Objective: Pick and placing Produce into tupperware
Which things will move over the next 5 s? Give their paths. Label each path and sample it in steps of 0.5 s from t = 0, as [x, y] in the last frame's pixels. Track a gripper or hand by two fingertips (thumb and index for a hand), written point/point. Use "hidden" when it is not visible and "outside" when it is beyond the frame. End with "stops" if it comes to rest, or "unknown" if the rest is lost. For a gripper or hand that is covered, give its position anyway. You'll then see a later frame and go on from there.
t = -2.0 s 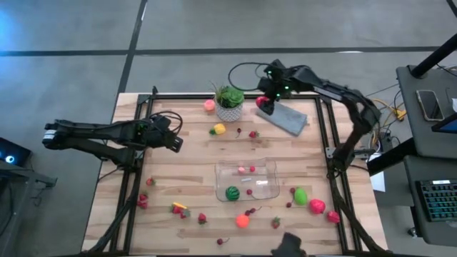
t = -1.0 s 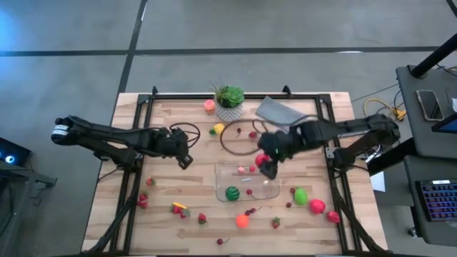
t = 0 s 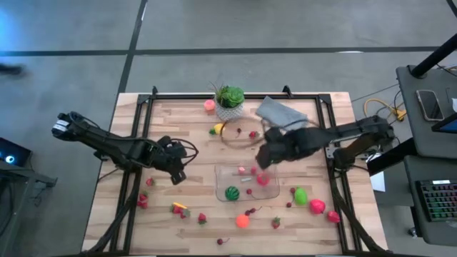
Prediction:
hand on the left: outside outside outside outside [174, 244]/[167, 235] [171, 232]/[162, 223] [173, 236]/[165, 227] [177, 242]/[170, 232] [179, 242]/[172, 230] [180, 242]/[176, 229] [182, 242]/[180, 227]
robot's left gripper: [184, 157]/[187, 163] [188, 135]/[193, 138] [198, 110]/[200, 116] [203, 100]/[205, 105] [203, 99]/[204, 104] [200, 87]/[202, 92] [205, 91]/[207, 100] [208, 99]/[208, 108] stops
robot's right gripper: [262, 153]/[277, 143] [272, 129]/[287, 121] [276, 124]/[290, 113] [281, 114]/[295, 104] [284, 107]/[300, 100] stops

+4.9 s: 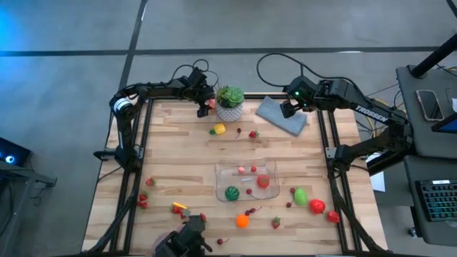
pink peach: [210, 104] [210, 104] [206, 105] [199, 100] [206, 119] [217, 145] [227, 171] [231, 173] [235, 174] [239, 176] [239, 177]
robot's left gripper: [211, 101]/[212, 109] [210, 100]/[211, 108] [205, 102]/[205, 110] [197, 96]/[199, 104] [204, 107]/[206, 116] [218, 149]/[217, 158] [226, 166]/[227, 177] [225, 172]/[228, 182] [224, 170]/[229, 183] [209, 156]/[214, 169] [202, 155]/[208, 166]
robot's right gripper: [287, 106]/[303, 99] [287, 106]/[303, 99] [287, 106]/[303, 99] [287, 107]/[303, 99] [287, 108]/[302, 98] [285, 118]/[297, 106] [280, 133]/[292, 122] [277, 141]/[290, 130] [276, 140]/[289, 128] [278, 143]/[291, 132] [281, 156]/[293, 145]

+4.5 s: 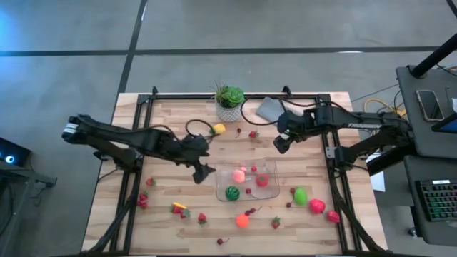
robot's left gripper: [209, 156]/[214, 169] [202, 155]/[208, 166] [209, 141]/[216, 150] [198, 126]/[208, 133] [172, 103]/[184, 113] [170, 100]/[181, 112] stops
robot's right gripper: [278, 143]/[291, 132] [281, 156]/[293, 145] [264, 141]/[274, 130] [254, 142]/[259, 128] [251, 138]/[255, 126] [252, 141]/[254, 128] [251, 142]/[253, 130] [250, 139]/[251, 131] [251, 140]/[253, 133] [251, 139]/[253, 133] [249, 135]/[252, 130]

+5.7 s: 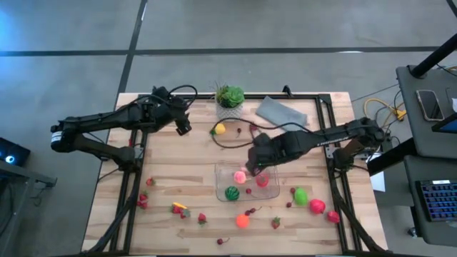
red strawberry: [253, 127] hidden [265, 122] [264, 123] [262, 122] [262, 123] hidden hidden [256, 170] stops
robot's left gripper: [179, 98]/[188, 112] [186, 103]/[194, 116] [188, 108]/[196, 121] [187, 106]/[195, 119] [187, 106]/[194, 119] [187, 106]/[194, 119] [186, 106]/[193, 119] [190, 105]/[196, 119] [197, 113]/[201, 127] [205, 109]/[211, 122] [213, 123]/[215, 134]
robot's right gripper: [257, 159]/[264, 155] [262, 133]/[270, 128] [261, 124]/[273, 122] [257, 124]/[267, 124] [258, 122]/[266, 122] [259, 123]/[265, 123] [251, 126]/[256, 125] [255, 166]/[260, 163] [259, 168]/[269, 163] [264, 138]/[277, 133] [279, 106]/[291, 101]

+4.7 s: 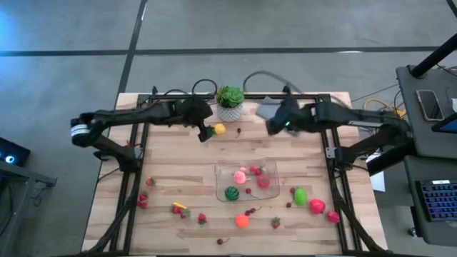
yellow toy pineapple: [218, 129] [218, 129] [218, 129] [218, 131] [217, 131] [216, 131] [219, 140] [222, 153] [226, 165] [227, 171] [228, 175]
robot's left gripper: [208, 115]/[214, 127] [213, 124]/[215, 135] [217, 122]/[220, 133] [218, 126]/[221, 137] [214, 127]/[217, 137] [215, 128]/[217, 136] [218, 130]/[220, 137] [222, 130]/[224, 137] [227, 165]/[228, 171] [227, 174]/[229, 181] [227, 170]/[230, 181]
robot's right gripper: [270, 122]/[283, 117] [281, 105]/[294, 100] [282, 107]/[295, 100] [284, 107]/[297, 100] [284, 106]/[297, 100] [284, 106]/[297, 100] [283, 107]/[296, 101] [282, 109]/[294, 101] [276, 131]/[287, 125] [287, 156]/[299, 152] [295, 172]/[307, 169]

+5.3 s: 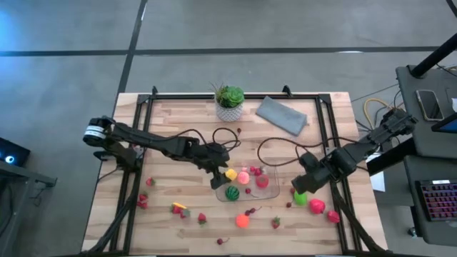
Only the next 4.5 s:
green toy mango: [300, 196] [300, 196] [300, 196] hidden hidden hidden [262, 179] [256, 184] [251, 188] [252, 188]
robot's left gripper: [227, 167]/[230, 180] [225, 156]/[228, 169] [221, 150]/[225, 164] [221, 150]/[225, 164] [221, 150]/[225, 164] [221, 150]/[225, 164] [221, 151]/[225, 164] [220, 151]/[224, 165] [224, 133]/[233, 141] [231, 127]/[239, 129]
robot's right gripper: [297, 185]/[308, 178] [302, 194]/[313, 187] [299, 197]/[313, 190] [295, 200]/[309, 192] [296, 199]/[306, 194] [291, 203]/[300, 198] [268, 183]/[275, 177] [258, 183]/[270, 174] [283, 143]/[300, 140] [297, 119]/[314, 115]

